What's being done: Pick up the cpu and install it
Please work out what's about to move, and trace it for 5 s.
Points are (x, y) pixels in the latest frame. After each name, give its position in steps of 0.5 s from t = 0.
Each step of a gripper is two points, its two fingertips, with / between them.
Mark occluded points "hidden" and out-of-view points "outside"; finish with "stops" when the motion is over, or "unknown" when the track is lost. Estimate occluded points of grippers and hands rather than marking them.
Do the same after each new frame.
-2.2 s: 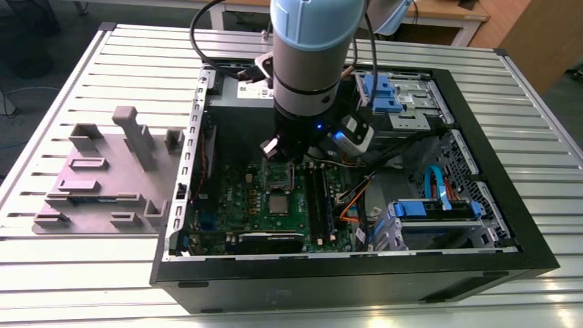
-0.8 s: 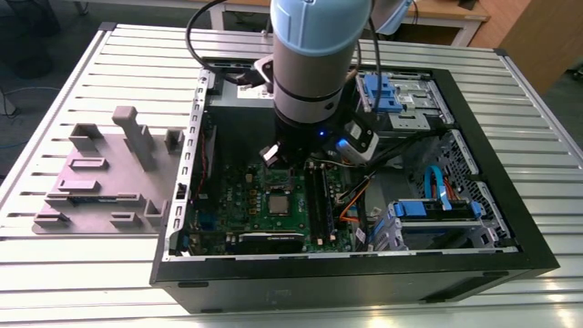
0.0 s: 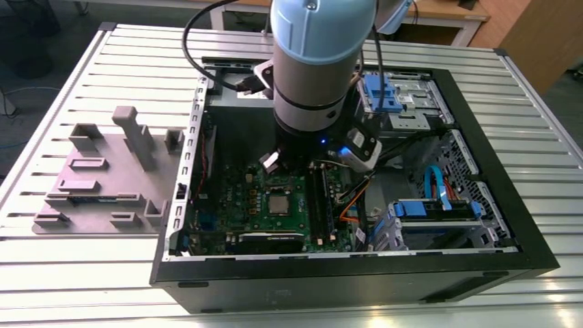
metal CPU socket load plate: (278, 177) (278, 178) (278, 181) (278, 184) (278, 188) (278, 193) (278, 198) (278, 203) stops
gripper: (300, 175)/(300, 175) (301, 180)/(301, 180) (301, 184)/(301, 184) (302, 189)/(301, 189) (302, 192)/(302, 192) (303, 192)/(303, 192) (309, 192)/(309, 192) (310, 192)/(309, 192) (309, 189)/(309, 190) (309, 185)/(309, 185) (309, 181)/(308, 182)

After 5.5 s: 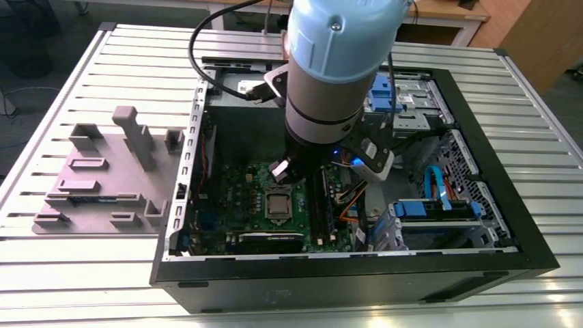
gripper: (309, 179)/(308, 180) (309, 177)/(308, 177) (308, 174)/(308, 174) (308, 171)/(308, 172) (308, 170)/(308, 171) (308, 170)/(308, 170) (309, 170)/(308, 170) (308, 171)/(307, 171) (303, 175)/(303, 175) (297, 179)/(297, 179) (289, 182)/(289, 182)

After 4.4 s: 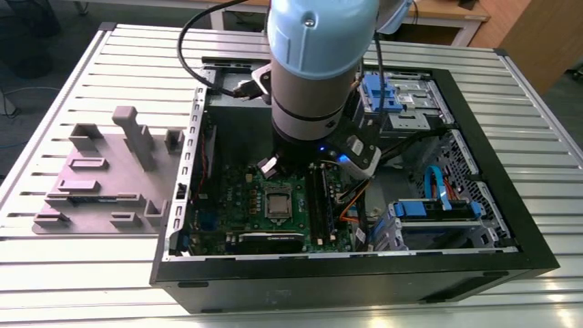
gripper: (299, 178)/(298, 178) (290, 182)/(290, 182) (288, 187)/(288, 187) (286, 195)/(286, 195) (286, 197)/(286, 197) (286, 197)/(286, 197) (286, 197)/(286, 197) (286, 197)/(286, 198) (286, 198)/(286, 198) (286, 197)/(286, 197) (287, 191)/(286, 191)

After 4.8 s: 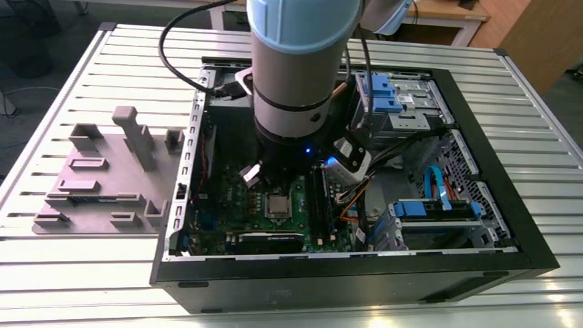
gripper: (286, 193)/(286, 194) (287, 187)/(287, 187) (287, 185)/(287, 185) (290, 183)/(290, 184) (297, 181)/(297, 181) (306, 179)/(306, 179) (311, 175)/(311, 176) (314, 170)/(314, 170) stops

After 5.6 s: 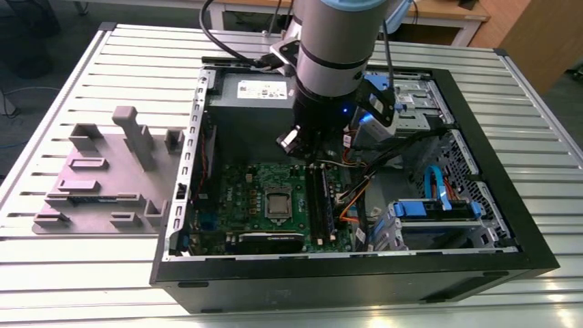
gripper: (312, 162)/(311, 162) (310, 160)/(309, 161) (307, 160)/(307, 160) (304, 161)/(304, 161) (301, 161)/(301, 161) (300, 163)/(300, 163) (300, 166)/(300, 166) (301, 169)/(300, 169) (301, 174)/(301, 174) (302, 183)/(301, 183) (302, 188)/(302, 189)

